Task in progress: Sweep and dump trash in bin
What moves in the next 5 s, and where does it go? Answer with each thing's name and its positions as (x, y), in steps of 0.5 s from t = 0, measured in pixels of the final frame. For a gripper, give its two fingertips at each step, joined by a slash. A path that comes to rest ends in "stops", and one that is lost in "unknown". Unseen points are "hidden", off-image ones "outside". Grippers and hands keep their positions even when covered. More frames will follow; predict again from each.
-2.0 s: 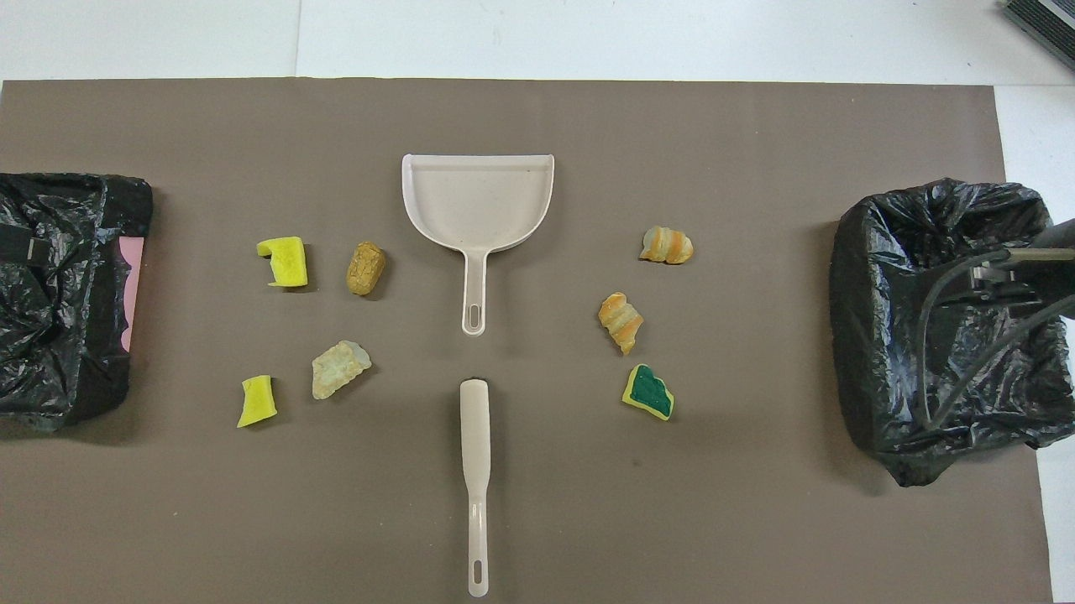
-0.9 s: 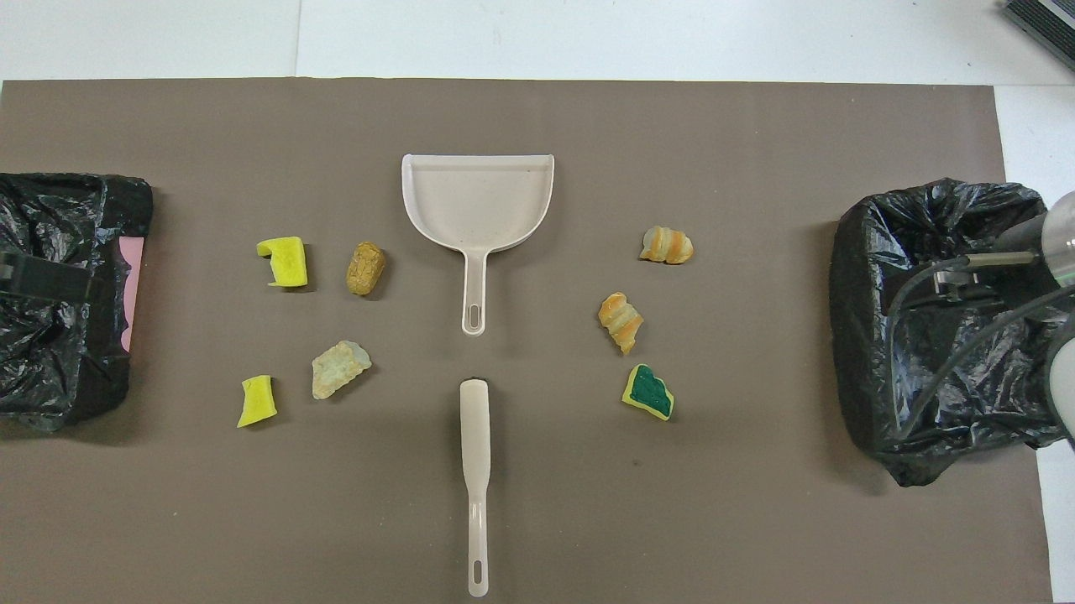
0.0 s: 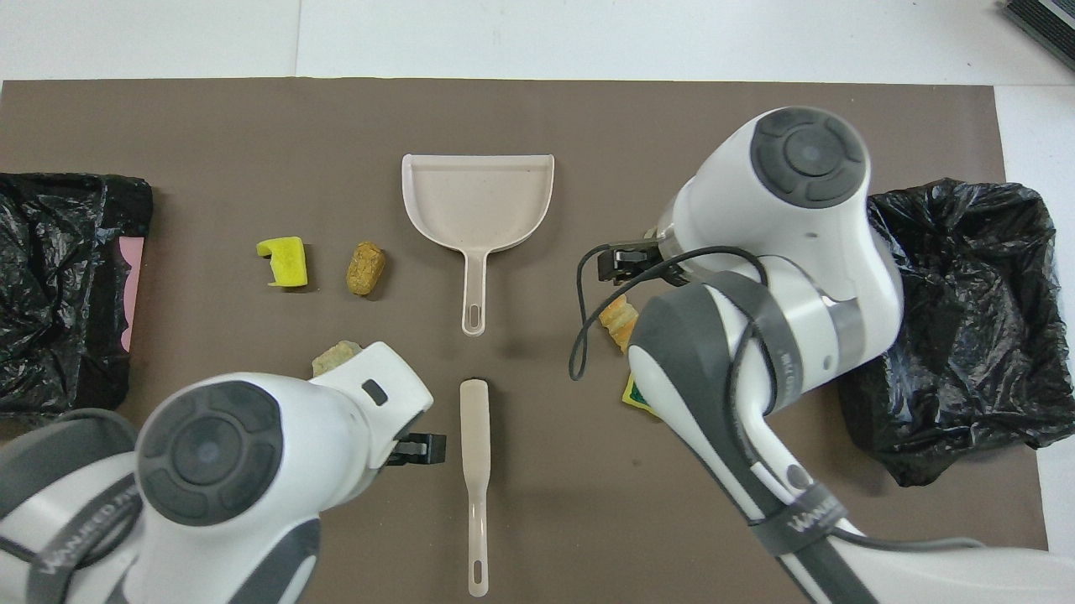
beige dustpan: (477, 215) (477, 215) (477, 215) (483, 213) (502, 173) (547, 152) (548, 194) (530, 258) (508, 330) (501, 347) (501, 347)
beige hand brush: (475, 483) (475, 483) (475, 483) (475, 483) (475, 483) (475, 483) (449, 443) (382, 388) (268, 321) (193, 298) (272, 310)
notched yellow sponge piece: (284, 262) (284, 262) (284, 262) (284, 262) (284, 262) (284, 262) (284, 262) (284, 262) (284, 262) (288, 264) (338, 292)
brown nugget: (366, 268) (366, 268) (366, 268) (366, 268) (366, 268) (366, 268) (366, 268) (366, 268) (366, 268) (368, 269) (391, 276)
robot's left gripper: (421, 444)/(341, 441) (493, 512)/(421, 509) (502, 535)/(436, 531) (503, 537)/(454, 536) (500, 543)/(466, 543) (489, 546)/(471, 546) (475, 518)/(457, 519) (390, 430)/(370, 432) (256, 385)/(237, 384) (172, 358)/(153, 355) (212, 349)/(195, 343)
robot's right gripper: (685, 272)/(614, 274) (559, 294)/(493, 290) (515, 285)/(455, 282) (495, 286)/(472, 286) (510, 253)/(488, 252) (576, 227)/(553, 228) (615, 245)/(595, 256) (614, 306)/(603, 325) (594, 335)/(589, 357) (588, 342)/(585, 364) (589, 343)/(585, 364)

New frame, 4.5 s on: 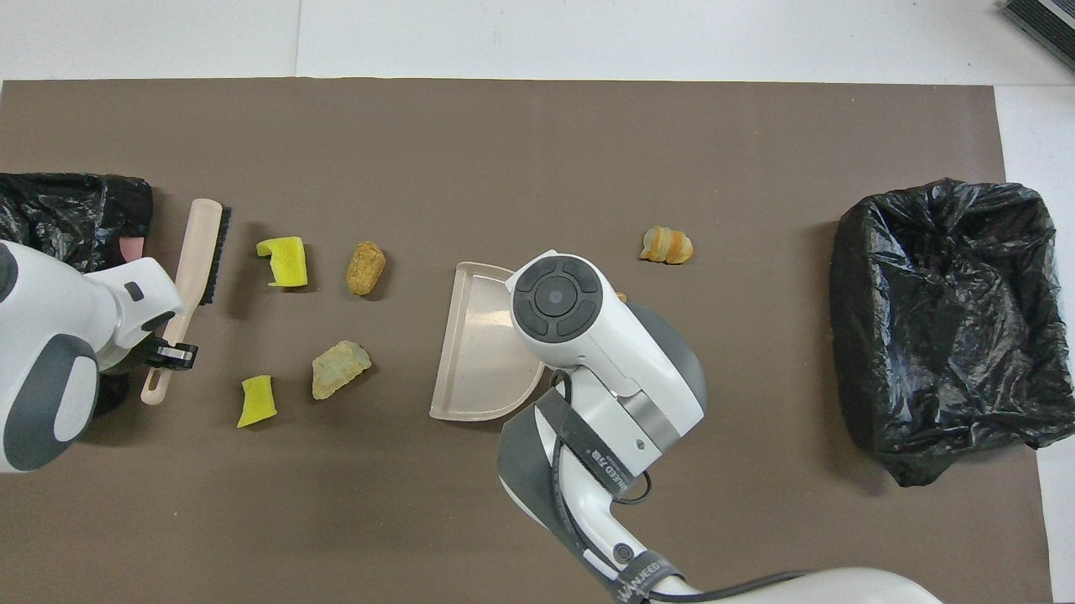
beige dustpan: (501, 347) (501, 347) (501, 347) (508, 347) (504, 360) (496, 376) (482, 393) (474, 401) (474, 396) (474, 388) (476, 380)
beige hand brush: (186, 297) (265, 308) (343, 320) (429, 380) (420, 380) (330, 414) (215, 450) (203, 461) (244, 432) (333, 420) (384, 406)
notched yellow sponge piece: (284, 262) (333, 290) (382, 318) (476, 383) (487, 401) (483, 419) (472, 435) (460, 444) (459, 438) (454, 430) (459, 422)
small yellow sponge wedge: (257, 401) hidden hidden (257, 401) hidden hidden (250, 398) (227, 408) (264, 382) (354, 371) (419, 368)
brown nugget: (366, 268) (389, 276) (412, 283) (506, 337) (521, 360) (515, 374) (500, 388) (489, 401) (489, 398) (486, 393) (491, 385)
pale bread chunk: (339, 369) (339, 369) (339, 369) hidden hidden (339, 369) (339, 369) (339, 369) (339, 369) (389, 358) (446, 341)
robot's left gripper: (174, 360)/(155, 357) (206, 350)/(188, 343) (309, 372)/(294, 363) (399, 437)/(386, 426) (399, 441)/(382, 434) (335, 476)/(315, 477) (226, 511)/(204, 516) (223, 518)/(202, 524) (317, 478)/(298, 480) (397, 488)/(380, 485) (417, 462)/(400, 460)
robot's right gripper: (588, 342)/(585, 363) (589, 343)/(585, 364) (589, 343)/(585, 365) (594, 345)/(590, 366) (595, 342)/(595, 364) (587, 346)/(589, 368) (571, 358)/(574, 380) (563, 372)/(565, 394) (564, 373)/(563, 395) stops

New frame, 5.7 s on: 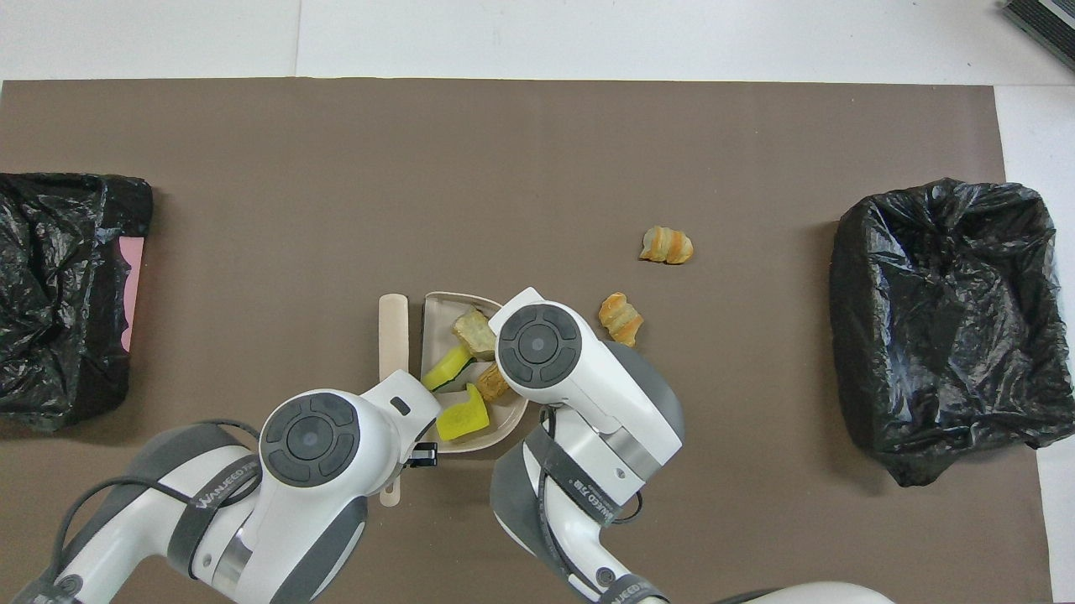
beige dustpan: (480, 372) (513, 340) (654, 281) (725, 256) (861, 278) (1020, 309) (1071, 327) (1073, 334) (1073, 329) (1054, 316) (918, 275)
beige hand brush: (391, 396) (407, 421) (466, 499) (491, 531) stops
notched yellow sponge piece: (462, 414) (496, 386) (638, 333) (703, 310) (842, 331) (1007, 361) (1001, 379) (990, 386) (992, 388) (992, 388) hidden
small yellow sponge wedge: (445, 367) (477, 345) (616, 293) (687, 271) (827, 292) (992, 323) (982, 341) (965, 347) (967, 352) hidden hidden
brown nugget: (495, 379) (533, 346) (674, 286) (741, 264) (876, 284) (1034, 313) (1031, 335) (1002, 332) (987, 322) hidden hidden
pale bread chunk: (475, 332) (508, 303) (641, 242) (707, 219) (843, 239) (1002, 268) (1022, 292) (1010, 297) (1008, 297) hidden hidden
robot's left gripper: (397, 463)/(378, 465) (426, 493)/(407, 494) (478, 570)/(459, 570) outside (511, 602)/outside (519, 519)/(453, 519) (436, 368)/(365, 359) (283, 298)/(200, 291) (108, 279)/(5, 270) (14, 272)/outside (12, 276)/outside
robot's right gripper: (581, 356)/(580, 377) (633, 310)/(634, 332) (759, 259)/(761, 282) (897, 244)/(898, 267) outside outside outside outside outside outside (969, 289)/(960, 311)

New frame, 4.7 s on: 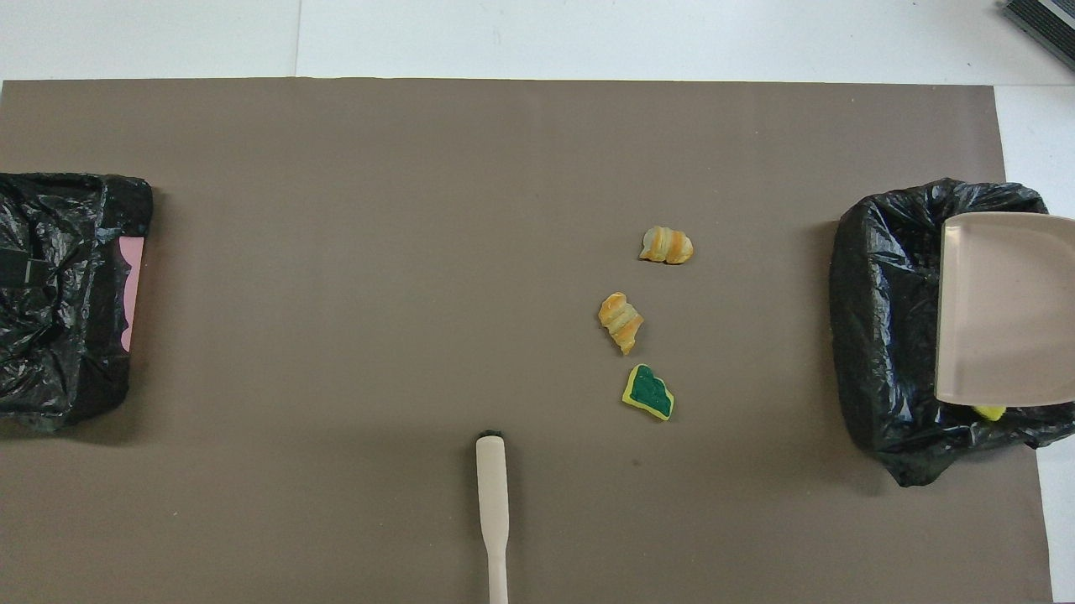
beige dustpan: (1038, 309) (801, 241) (671, 235) (587, 237) (539, 249) (516, 253) stops
robot's left gripper: (19, 270)/outside (14, 277)/outside (11, 277)/outside (11, 278)/outside (11, 278)/outside (10, 278)/outside (10, 278)/outside (26, 308)/outside (247, 298)/(151, 275) (454, 298)/(377, 285) (541, 312)/(477, 305)
robot's right gripper: (1051, 294)/(1047, 319) (900, 290)/(887, 309) (744, 311)/(725, 323) (621, 327)/(599, 331) (531, 333)/(510, 333) (545, 313)/(485, 311) (593, 296)/(524, 301) (769, 227)/(698, 238) (856, 233)/(778, 250) (787, 339)/(714, 355) (693, 432)/(625, 444)

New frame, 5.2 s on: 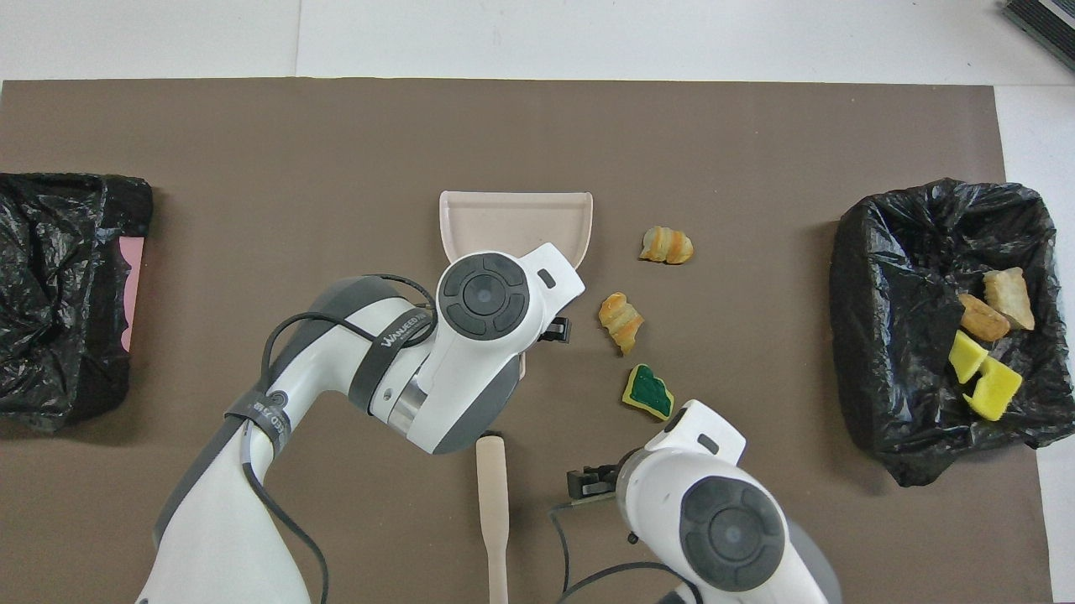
beige dustpan: (516, 253) (516, 253) (518, 251) (514, 241) (477, 230) (475, 255) (457, 276) (442, 294) (442, 296) (447, 308) (456, 326)
beige hand brush: (494, 535) (494, 535) (494, 535) (493, 536) (491, 537) (506, 527) (586, 479) (659, 442) (670, 438) (639, 390) (596, 365)
pointed croissant piece: (620, 320) (620, 320) (620, 320) (620, 320) (620, 320) (620, 320) (620, 320) (620, 320) (620, 320) (611, 315) (581, 305)
green and yellow sponge piece: (648, 391) (648, 391) (648, 391) (648, 391) (648, 391) (648, 391) (648, 391) (648, 391) (639, 381) (606, 359) (560, 345)
robot's left gripper: (544, 329)/(482, 321) (542, 354)/(492, 347) (524, 349)/(502, 346) (481, 320)/(460, 312) (413, 304)/(396, 289) (369, 319)/(361, 299) (325, 320)/(322, 299) (328, 338)/(322, 295) (343, 333)/(338, 304) (340, 327)/(338, 306) (359, 347)/(358, 326)
robot's right gripper: (656, 461)/(589, 471) (537, 533)/(475, 539) (516, 558)/(463, 565) (517, 576)/(479, 582) (505, 581)/(488, 584) (524, 547)/(506, 548) (603, 473)/(584, 471) (662, 493)/(644, 486) (666, 478)/(649, 471) (633, 428)/(616, 422) (580, 405)/(564, 399)

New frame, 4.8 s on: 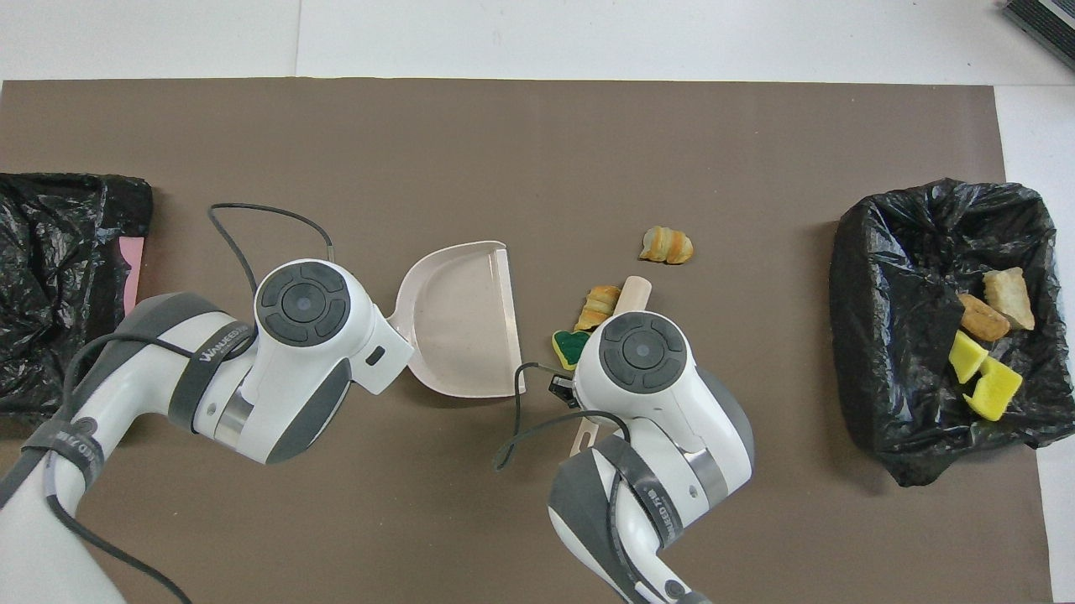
beige dustpan: (454, 322) (458, 331) (455, 331) (454, 329) (457, 325) (457, 325) (457, 325) (447, 329) (414, 325) (206, 279) (131, 270)
beige hand brush: (610, 367) (584, 357) (596, 338) (633, 314) (719, 284) (654, 302) (551, 346) (549, 350) (557, 357) (483, 465) (477, 485)
rounded croissant piece: (667, 245) (667, 245) hidden hidden (656, 246) (605, 250) (494, 289) (457, 305) (429, 300) (235, 254) (160, 243)
pointed croissant piece: (596, 307) (550, 306) (489, 315) (442, 321) (442, 319) (442, 319) (432, 325) (421, 328) (389, 324) (188, 281) (116, 275)
green and yellow sponge piece: (574, 347) (532, 345) (487, 356) (453, 363) (459, 359) (459, 359) (460, 361) (447, 368) (413, 364) (213, 323) (144, 317)
robot's left gripper: (353, 341)/(352, 320) (362, 361)/(360, 340) (359, 361)/(356, 341) (359, 363)/(354, 343) (364, 367)/(357, 347) (364, 367)/(357, 347) (364, 367)/(357, 347) (357, 365)/(352, 345) (273, 333)/(272, 311) (81, 314)/(77, 290) outside
robot's right gripper: (602, 407)/(586, 402) (541, 423)/(524, 420) (507, 426)/(489, 425) (649, 344)/(631, 343) (749, 312)/(731, 314) (658, 333)/(643, 338) (550, 390)/(535, 397) (566, 387)/(551, 394) (556, 415)/(538, 419) (498, 510)/(480, 512) (495, 533)/(476, 535)

